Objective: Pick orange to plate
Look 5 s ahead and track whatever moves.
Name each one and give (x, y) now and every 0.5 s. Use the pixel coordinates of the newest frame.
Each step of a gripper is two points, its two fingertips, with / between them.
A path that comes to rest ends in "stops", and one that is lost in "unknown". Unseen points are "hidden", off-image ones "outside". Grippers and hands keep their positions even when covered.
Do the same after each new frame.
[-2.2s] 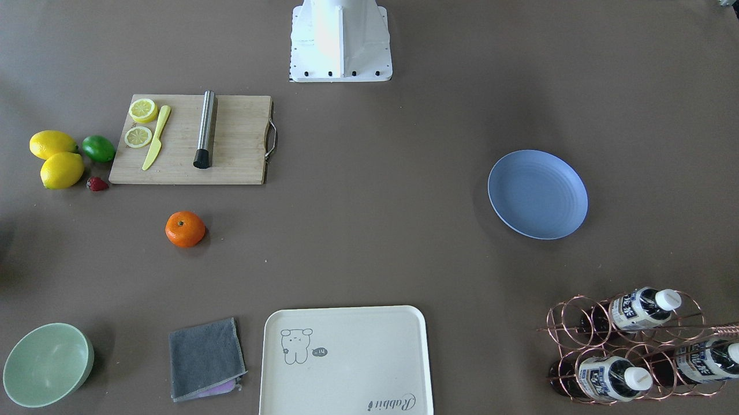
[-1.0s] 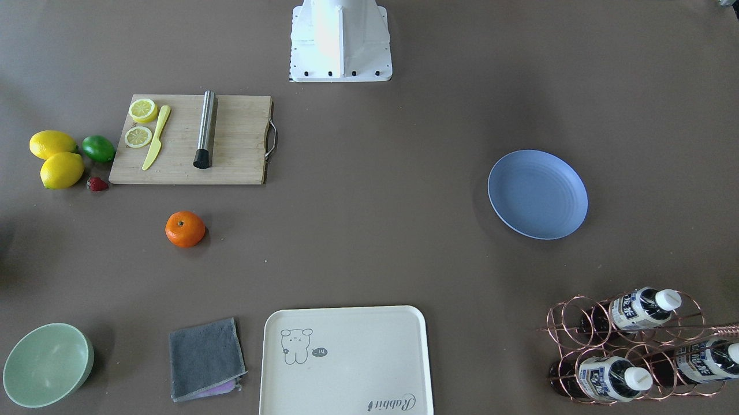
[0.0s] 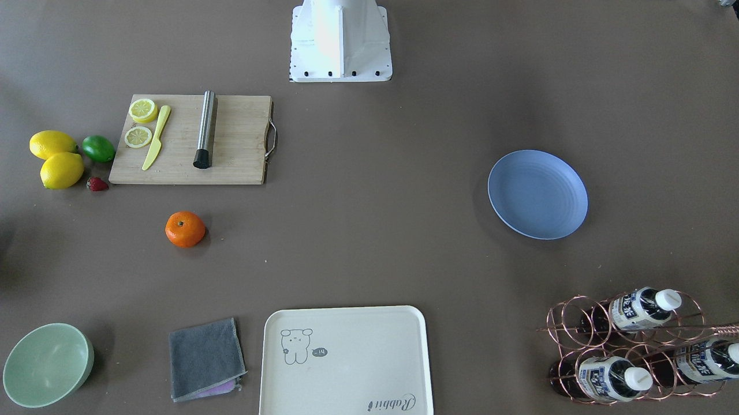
robot's left gripper: outside outside outside outside outside outside outside/(732, 171) (675, 193)/(639, 184) (612, 192)/(579, 184) (597, 192)/(565, 184) (592, 193)/(565, 185)

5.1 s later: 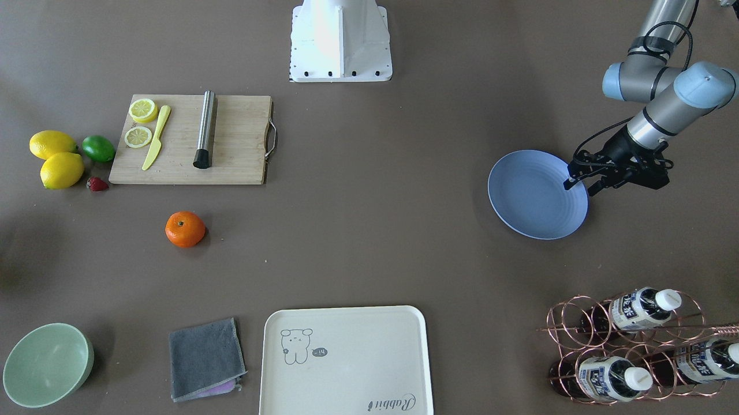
blue plate: (537, 194) (532, 189) (508, 185) (450, 185) (397, 185) (370, 186) (342, 187) (334, 188) stops
orange: (185, 229) (185, 229) (185, 229) (185, 229) (185, 229) (185, 229) (185, 229) (185, 229) (185, 229) (191, 227) (200, 223)
robot's left gripper: (590, 193)/(565, 186) (573, 192)/(570, 191) (574, 185)/(573, 185) (530, 181)/(529, 181) (438, 175)/(436, 175) (388, 163)/(386, 163) (379, 171)/(377, 171) (391, 173)/(367, 175) (397, 171)/(363, 173) (397, 172)/(363, 174) (408, 174)/(371, 172)
robot's right gripper: outside outside outside (10, 187)/outside (101, 199)/(52, 204) (154, 202)/(107, 205) (175, 212)/(131, 214) (201, 218)/(157, 220) (203, 226)/(160, 228) (203, 233)/(162, 234) (219, 225)/(185, 228)

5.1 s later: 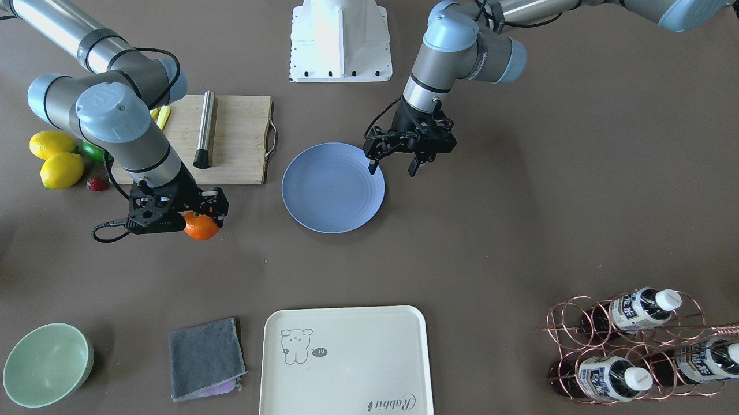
orange: (201, 222) (248, 208) (295, 194) (326, 184) (335, 181) stops
robot's left gripper: (412, 175)/(375, 173) (454, 187)/(414, 179) (501, 191)/(459, 183) (533, 190)/(491, 183) (548, 191)/(505, 185) (612, 183)/(567, 175) outside/(698, 149) outside outside stops
robot's right gripper: (226, 223)/(192, 225) (296, 200)/(263, 205) (330, 189)/(298, 194) (343, 185)/(312, 191) (357, 184)/(318, 189) (343, 177)/(298, 179) (220, 175)/(170, 178) (23, 183)/outside outside outside outside

